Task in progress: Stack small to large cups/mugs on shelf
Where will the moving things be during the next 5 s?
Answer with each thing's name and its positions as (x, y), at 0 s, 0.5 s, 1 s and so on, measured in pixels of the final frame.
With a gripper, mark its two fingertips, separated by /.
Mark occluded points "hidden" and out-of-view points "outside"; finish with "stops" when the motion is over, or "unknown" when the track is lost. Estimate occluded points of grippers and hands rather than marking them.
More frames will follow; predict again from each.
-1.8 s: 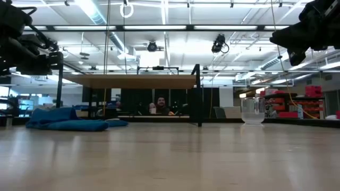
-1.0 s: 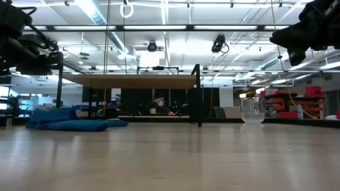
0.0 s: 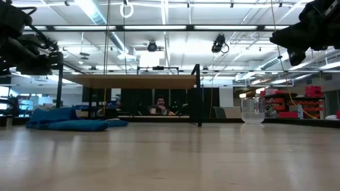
left gripper: (52, 73)/(47, 72) (52, 73)/(47, 72) (52, 73)/(47, 72) (52, 73)/(47, 72) (55, 77)/(49, 76) (53, 72)/(48, 73) (52, 67)/(47, 70) (54, 67)/(50, 70) (67, 46)/(64, 50) outside outside
right gripper: (270, 40)/(273, 34) (270, 40)/(273, 34) (270, 40)/(273, 34) (270, 40)/(273, 34) (270, 40)/(273, 34) (270, 37)/(272, 31) (269, 34)/(271, 28) (268, 33)/(270, 26) (267, 28)/(269, 21) (272, 11)/(275, 7) outside

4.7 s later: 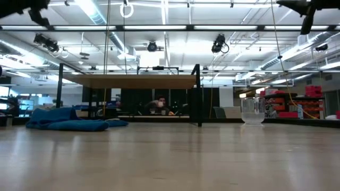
right gripper: (276, 2)/(278, 0) outside (286, 3)/(290, 0) (282, 5)/(286, 3) (274, 22)/(279, 22) (266, 55)/(270, 56) (261, 80)/(265, 81) (257, 94)/(261, 95) (254, 102)/(259, 103) (253, 104)/(259, 106) (255, 105)/(257, 106)

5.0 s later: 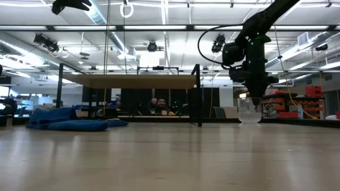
clear glass mug: (250, 111) (251, 65) (239, 24) (212, 50) (190, 74) (186, 89) (187, 105) (188, 109) stops
left gripper: (92, 5)/(89, 10) (92, 5)/(90, 10) (95, 12)/(93, 16) (97, 11)/(95, 15) (99, 10)/(97, 15) stops
right gripper: (255, 105)/(257, 106) (257, 61)/(259, 63) (243, 18)/(248, 20) (216, 44)/(220, 46) (193, 68)/(197, 70) (189, 85)/(195, 86) (189, 101)/(194, 102) (189, 93)/(195, 94) (190, 76)/(193, 76) outside outside

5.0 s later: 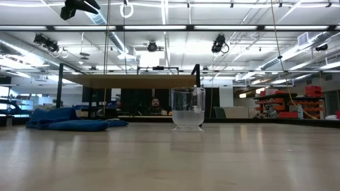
tall black cup: hidden hidden hidden hidden hidden hidden (209, 7) (157, 18) (144, 48) (142, 71) (141, 80)
right gripper: outside outside outside outside outside outside outside (164, 10)/(168, 12) (159, 38)/(164, 39) (156, 60)/(160, 61) (154, 69)/(158, 70)

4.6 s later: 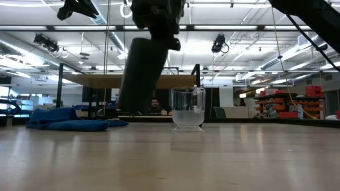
tall black cup: (142, 75) (141, 82) (140, 89) (137, 92) (135, 96) stops
right gripper: (156, 64)/(160, 65) (154, 70)/(158, 71) (152, 76)/(156, 77) (150, 78)/(155, 79) (147, 79)/(152, 79) (143, 75)/(149, 74) (140, 67)/(144, 67) (163, 25)/(167, 30) (203, 6)/(207, 7) (193, 57)/(196, 57) (185, 71)/(188, 72)

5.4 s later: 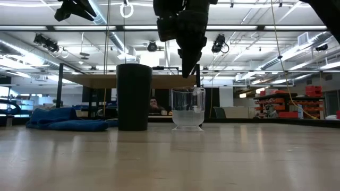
clear glass mug: (188, 109) (188, 109) (190, 109) (189, 109) (187, 86) (187, 49) (186, 12) (177, 33) (170, 51) (171, 54) (172, 58)
left gripper: (97, 16)/(94, 20) (97, 16)/(94, 20) (97, 17)/(94, 21) (97, 18)/(95, 22) (98, 19)/(96, 23) (100, 21)/(98, 26) (102, 24)/(99, 28) (103, 23)/(101, 27) (105, 22)/(103, 26) (108, 22)/(106, 26) (111, 21)/(109, 26)
right gripper: (183, 77)/(186, 78) (185, 91)/(189, 92) (188, 100)/(194, 101) (188, 103)/(194, 105) (189, 82)/(193, 83) (191, 45)/(195, 47) (193, 8)/(197, 11) (182, 31)/(186, 33) (174, 50)/(177, 51) (176, 51)/(178, 53) (178, 53)/(180, 55)

